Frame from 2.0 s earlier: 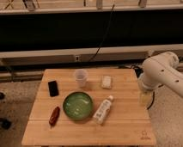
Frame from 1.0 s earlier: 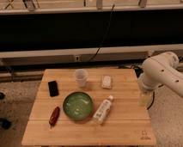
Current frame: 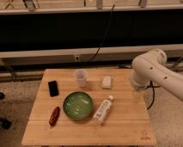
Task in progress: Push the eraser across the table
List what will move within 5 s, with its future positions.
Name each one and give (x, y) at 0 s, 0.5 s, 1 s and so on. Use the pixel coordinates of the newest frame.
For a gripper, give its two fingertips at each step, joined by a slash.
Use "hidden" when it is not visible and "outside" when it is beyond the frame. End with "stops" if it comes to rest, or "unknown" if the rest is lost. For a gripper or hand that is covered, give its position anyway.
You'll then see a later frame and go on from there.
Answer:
robot's right gripper: (136, 103)/(129, 83) (132, 100)/(124, 81) (122, 96)/(113, 78) (111, 94)/(101, 77) (103, 91)/(92, 76) (95, 89)/(83, 75) (90, 87)/(77, 73) (87, 86)/(74, 73) (85, 84)/(73, 71) (83, 82)/(71, 69) (81, 81)/(69, 68)

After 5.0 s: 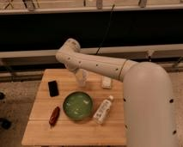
robot's right gripper: (81, 81)/(69, 68) (78, 79)/(67, 68) (72, 76)/(68, 72) (69, 74)/(68, 73) (68, 74)/(67, 73) (67, 74)/(65, 73) (64, 75)/(63, 74) (63, 75)/(61, 74) (63, 74)/(61, 73) (61, 75)/(60, 74) (58, 77)/(57, 76)

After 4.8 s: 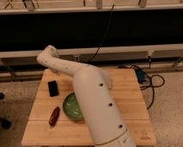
robot's right gripper: (60, 76)/(59, 75) (58, 79)/(56, 77) (56, 81)/(55, 80) (55, 83)/(54, 82) (55, 84)/(54, 83) (56, 85)/(55, 83) (57, 85)/(55, 84) (57, 86)/(55, 84) (57, 87)/(55, 85) (56, 87)/(55, 86) (55, 88)/(54, 87)

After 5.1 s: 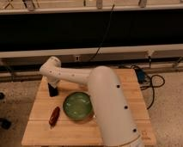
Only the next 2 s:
black eraser: (53, 89) (53, 89) (52, 90) (51, 91) (50, 92)
robot's right gripper: (55, 88)/(54, 87) (55, 88)/(54, 88) (54, 89)/(53, 88) (53, 89)/(52, 89) (52, 90)/(51, 90)

